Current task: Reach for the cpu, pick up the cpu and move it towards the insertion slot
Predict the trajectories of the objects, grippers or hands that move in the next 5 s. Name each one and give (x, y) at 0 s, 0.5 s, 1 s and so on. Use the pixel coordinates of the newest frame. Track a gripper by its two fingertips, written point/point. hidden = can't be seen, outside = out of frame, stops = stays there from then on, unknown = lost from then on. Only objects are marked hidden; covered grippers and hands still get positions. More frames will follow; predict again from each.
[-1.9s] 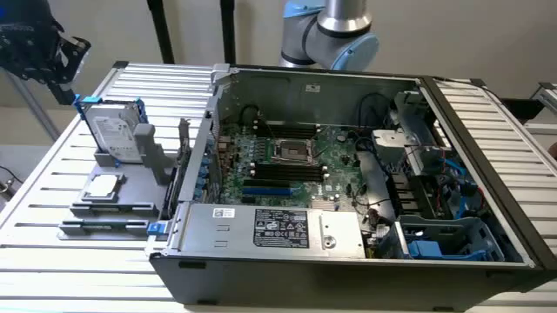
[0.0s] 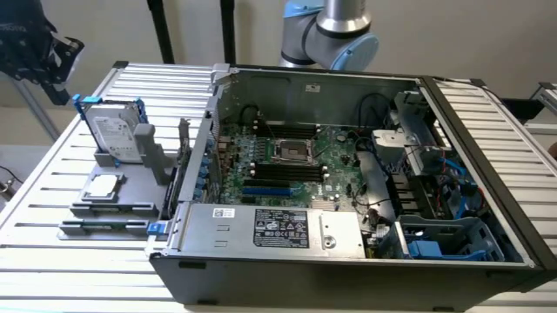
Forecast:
gripper: (64, 103)/(64, 103) (59, 105)/(58, 105) (60, 106)/(55, 106) (68, 106)/(46, 105) (75, 106)/(40, 105) (80, 110)/(40, 109) (83, 115)/(44, 114) (86, 121)/(47, 120) (87, 126)/(49, 125) (89, 131)/(52, 130) (91, 136)/(54, 135)

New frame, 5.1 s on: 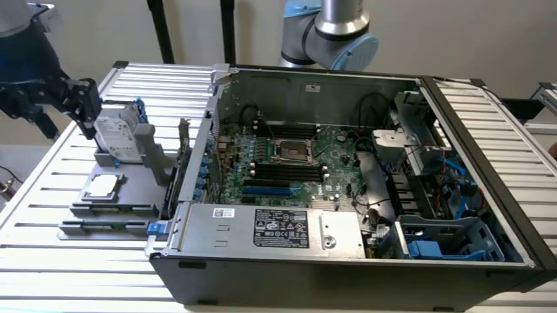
gripper: (92, 137)/(55, 136) (94, 142)/(57, 141) (96, 146)/(60, 145) (98, 149)/(63, 149) (100, 153)/(65, 153) (102, 157)/(68, 156) (104, 160)/(70, 160) (106, 164)/(73, 163) (108, 167)/(75, 167) (110, 170)/(77, 170) (111, 173)/(79, 173)

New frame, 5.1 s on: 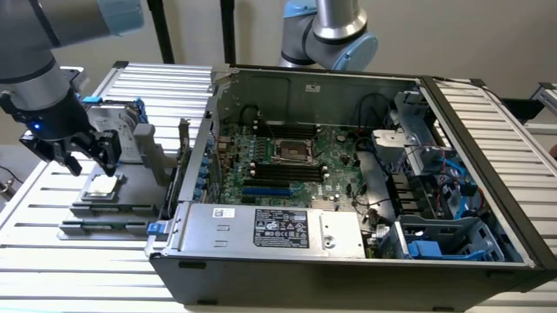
gripper: (112, 174)/(80, 174) (113, 177)/(82, 177) (115, 180)/(84, 180) (117, 183)/(86, 182) stops

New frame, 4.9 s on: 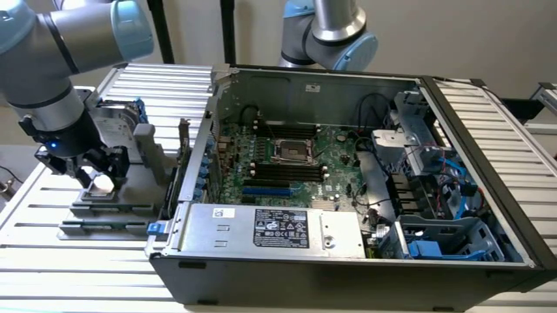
silver square CPU: (102, 185) (102, 185) (102, 185) (102, 185) (102, 185) (103, 185) (101, 183) (97, 176) (93, 168) (94, 159) (95, 150)
gripper: (119, 186)/(89, 185) (119, 186)/(89, 186) (119, 186)/(89, 186) (119, 186)/(89, 186) (117, 187)/(91, 187) (116, 187)/(91, 187) (115, 186)/(91, 185) (112, 179)/(86, 179) (109, 171)/(82, 171) (108, 163)/(81, 163) (110, 155)/(81, 154)

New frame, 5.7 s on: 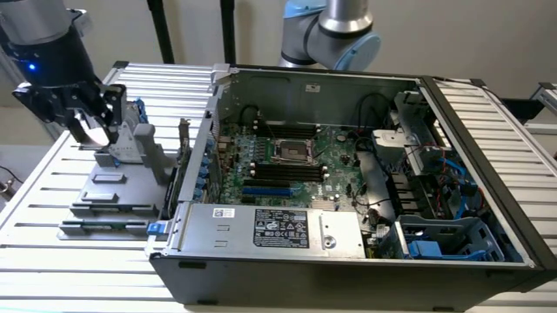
silver square CPU: (97, 137) (102, 127) (111, 117) (122, 107) (136, 103) (150, 101) (166, 101) (183, 101) (199, 102) (215, 101) (230, 99)
gripper: (115, 142)/(85, 141) (121, 132)/(90, 131) (131, 121)/(99, 120) (142, 112)/(110, 111) (156, 107)/(123, 105) (171, 104)/(139, 103) (188, 105)/(155, 104) (204, 105)/(171, 104) (220, 106)/(188, 105) (235, 106)/(204, 105) (251, 105)/(220, 104)

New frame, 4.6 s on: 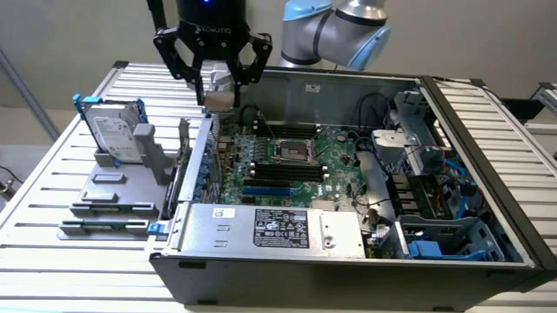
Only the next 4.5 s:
silver square CPU: (218, 101) (233, 99) (246, 96) (256, 91) (265, 87) (276, 83) (285, 81) (293, 79) (298, 80) (302, 81)
gripper: (239, 106)/(207, 105) (254, 105)/(223, 104) (265, 101)/(235, 100) (274, 97)/(245, 96) (282, 93)/(254, 91) (290, 88)/(263, 87) (298, 85)/(271, 83) (306, 83)/(280, 81) (313, 83)/(288, 82) (315, 85)/(290, 84)

